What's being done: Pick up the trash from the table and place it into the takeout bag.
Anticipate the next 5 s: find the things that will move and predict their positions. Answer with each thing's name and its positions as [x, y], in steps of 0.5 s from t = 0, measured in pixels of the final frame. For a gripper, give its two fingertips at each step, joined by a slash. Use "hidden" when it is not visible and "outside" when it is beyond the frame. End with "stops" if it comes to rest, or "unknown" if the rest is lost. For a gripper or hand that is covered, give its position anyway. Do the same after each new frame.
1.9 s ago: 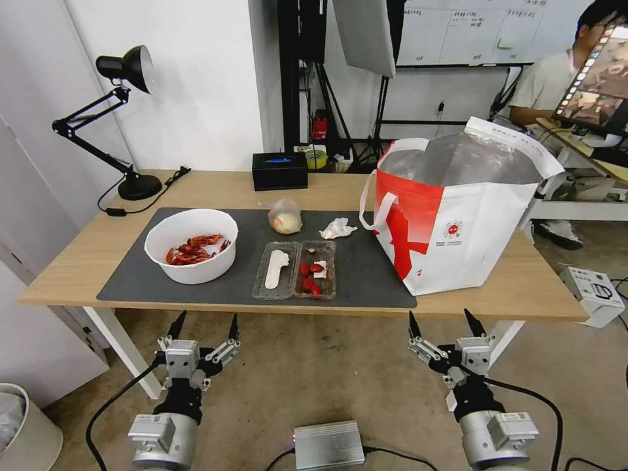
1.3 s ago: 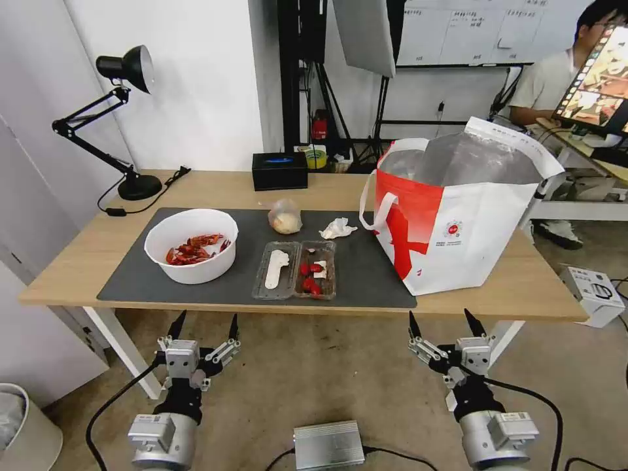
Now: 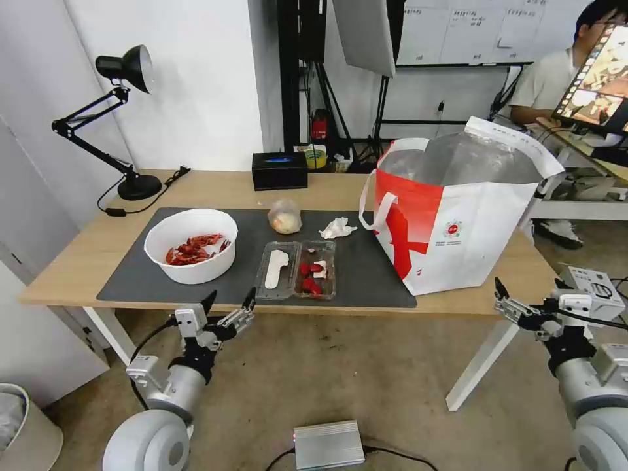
clear plastic clamshell container: [295, 270] [295, 270] [295, 270] [295, 270] [295, 270] [295, 270] [296, 269] [297, 267] [299, 266] [308, 266] [315, 268]
robot's left gripper: [215, 293]/[255, 289] [228, 290]/[264, 283] [252, 295]/[277, 270] [272, 302]/[294, 272] [275, 299]/[296, 268] [276, 304]/[297, 274] [279, 302]/[301, 273] [270, 298]/[295, 273] [271, 279]/[298, 257] [289, 267]/[319, 252] [291, 256]/[326, 251]
robot's right gripper: [558, 283]/[497, 281] [560, 283]/[499, 281] [558, 287]/[497, 284] [557, 291]/[497, 288] [559, 296]/[499, 292] [559, 297]/[499, 293] [553, 296]/[494, 294] [551, 300]/[493, 297] [550, 304]/[493, 300] [552, 305]/[494, 301] [536, 303]/[481, 300]

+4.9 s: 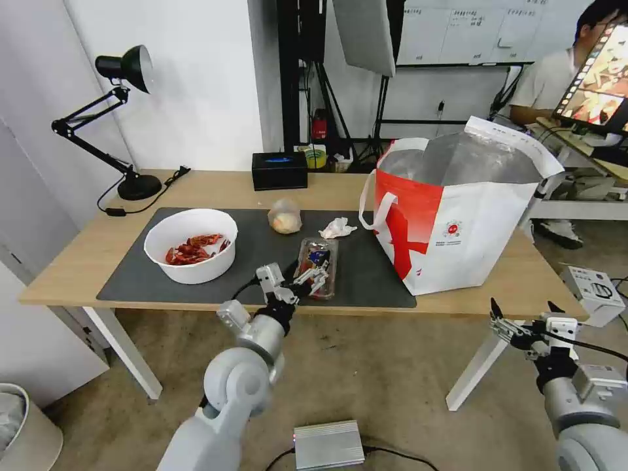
robot's left gripper: [292, 257]/[327, 250] [297, 256]/[319, 261] [310, 262]/[311, 263] [318, 268]/[318, 268] [319, 270]/[319, 270] [318, 271]/[319, 271] [318, 270]/[318, 270] [317, 271]/[317, 271] [314, 273]/[314, 273] [309, 269]/[328, 279] [255, 248]/[294, 255]
robot's right gripper: [540, 304]/[484, 300] [463, 284]/[422, 279] [403, 270]/[374, 257] [378, 264]/[354, 246] [358, 264]/[337, 243] [354, 268]/[333, 245] [343, 271]/[323, 247] [333, 273]/[315, 248] [329, 273]/[316, 254] [325, 272]/[322, 267] [326, 269]/[326, 269]

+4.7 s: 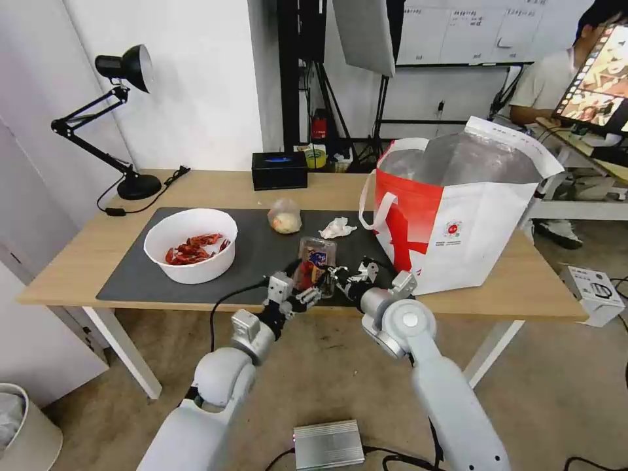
clear plastic clamshell container: [315, 268] [325, 262] [336, 255] [378, 214] [447, 146] [515, 101] [503, 124] [462, 139] [452, 152] hidden hidden
robot's left gripper: [299, 261]/[327, 273] [229, 257]/[268, 260] [195, 275]/[236, 275] [200, 278]/[241, 278] [210, 286]/[250, 288] stops
robot's right gripper: [325, 270]/[324, 270] [326, 266]/[326, 265] [343, 251]/[343, 251] [388, 210]/[388, 210] [474, 140]/[473, 140] [531, 103]/[531, 103] [519, 121]/[519, 120] [476, 135]/[476, 134] [468, 147]/[468, 147] [468, 159]/[468, 140] [470, 143]/[468, 103]

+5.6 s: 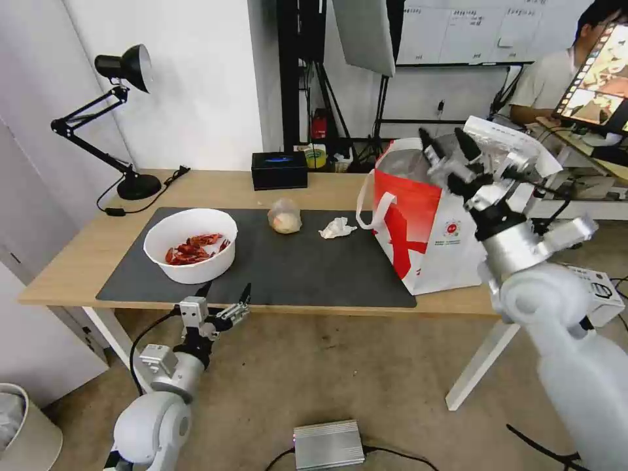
robot's left gripper: [210, 283]/[250, 285] [205, 281]/[246, 282] [201, 281]/[243, 282] [196, 285]/[239, 286] [190, 285]/[233, 287] [188, 286]/[232, 287] [188, 287]/[231, 288] [190, 288]/[233, 288] [187, 286]/[229, 286] [181, 286]/[224, 285] [178, 289]/[220, 288]
robot's right gripper: [454, 134]/[418, 138] [449, 188]/[405, 205] [477, 245]/[429, 245] [448, 287]/[403, 285] [425, 292]/[381, 292] [403, 287]/[362, 289] [373, 246]/[334, 251] [345, 224]/[310, 227] [330, 202]/[296, 202] [336, 204]/[302, 201] [351, 224]/[318, 220]

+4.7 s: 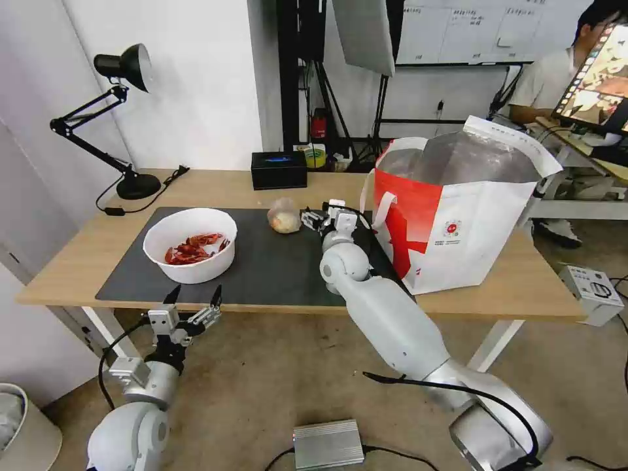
crumpled white tissue: [338, 229] [338, 229] [338, 229] [339, 228] [335, 225] [330, 221] [326, 215] [335, 201] [395, 157] [465, 111] [466, 127]
robot's left gripper: [178, 288]/[220, 287] [180, 291]/[222, 290] [181, 293]/[222, 291] [180, 294]/[221, 292] [180, 294]/[222, 292] [180, 294]/[221, 292] [180, 292]/[222, 290] [186, 292]/[228, 291] [191, 293]/[232, 293] [202, 292]/[244, 293] [207, 289]/[249, 290]
robot's right gripper: [343, 214]/[309, 209] [355, 227]/[322, 223] [351, 234]/[324, 229] [342, 236]/[333, 234] [333, 236]/[333, 236] [331, 231]/[331, 231] [330, 224]/[330, 224] [332, 212]/[332, 212] [398, 167]/[398, 167] [483, 119]/[483, 119] [501, 125]/[501, 125]

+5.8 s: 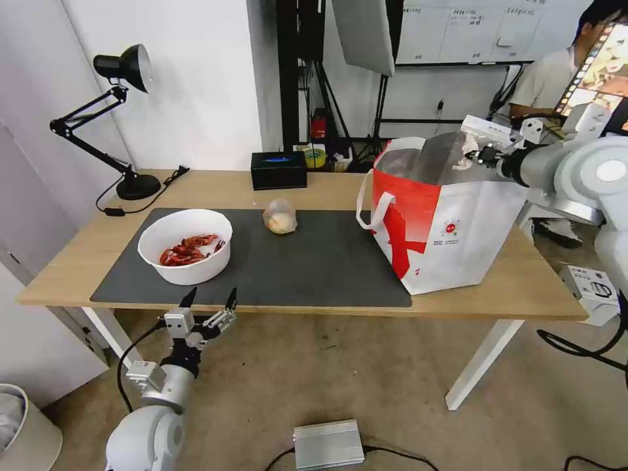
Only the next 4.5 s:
robot's left gripper: [194, 290]/[236, 290] [200, 290]/[241, 290] [198, 290]/[239, 289] [194, 289]/[235, 288] [188, 292]/[230, 291] [190, 294]/[231, 293] [186, 294]/[228, 293] [187, 295]/[228, 294] [184, 296]/[226, 295] [181, 300]/[222, 298]
robot's right gripper: [473, 158]/[467, 155] [483, 154]/[455, 141] [464, 105]/[420, 114] [468, 118]/[412, 150] [496, 183]/[439, 202] [487, 250]/[436, 255] [468, 287]/[422, 285] [446, 296]/[402, 296] [420, 293]/[378, 295] [389, 263]/[349, 269]

